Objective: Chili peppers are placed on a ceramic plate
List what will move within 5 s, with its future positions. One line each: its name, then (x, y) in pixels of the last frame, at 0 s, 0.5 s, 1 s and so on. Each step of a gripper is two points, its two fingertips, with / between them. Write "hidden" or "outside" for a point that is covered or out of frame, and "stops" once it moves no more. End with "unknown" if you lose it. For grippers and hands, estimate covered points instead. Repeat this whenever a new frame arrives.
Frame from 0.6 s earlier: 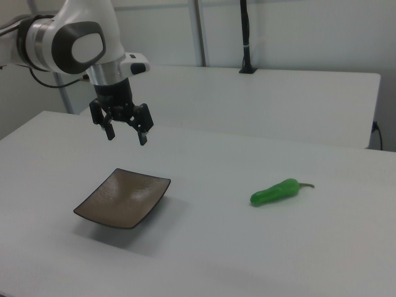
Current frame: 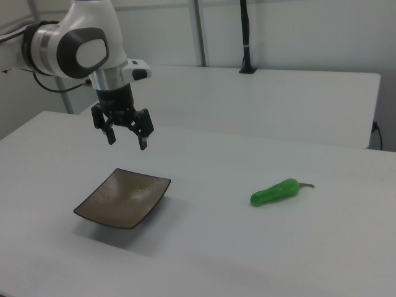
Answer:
green chili pepper: (277, 192) (277, 192) (277, 192) (277, 192) (277, 192) (277, 192) (277, 192) (277, 191) (278, 189) (278, 186) (264, 178)
gripper: (144, 148)/(115, 143) (152, 140)/(126, 134) (174, 135)/(148, 128) (210, 142)/(188, 132) (240, 156)/(222, 139) (270, 172)/(255, 152) (279, 185)/(264, 165) (286, 198)/(271, 178) (287, 204)/(275, 188) (286, 199)/(280, 193) (279, 176)/(272, 170)

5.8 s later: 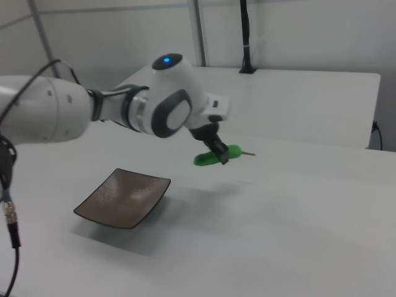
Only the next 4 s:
green chili pepper: (220, 155) (182, 159) (144, 163) (128, 186) (125, 201) (123, 201) stops
gripper: (225, 163)/(219, 157) (174, 153)/(168, 149) (144, 166)/(137, 162) (136, 176)/(128, 172) (139, 178)/(119, 168) (136, 170)/(111, 165) (127, 144)/(101, 140) (121, 136)/(94, 133) (122, 133)/(94, 131)

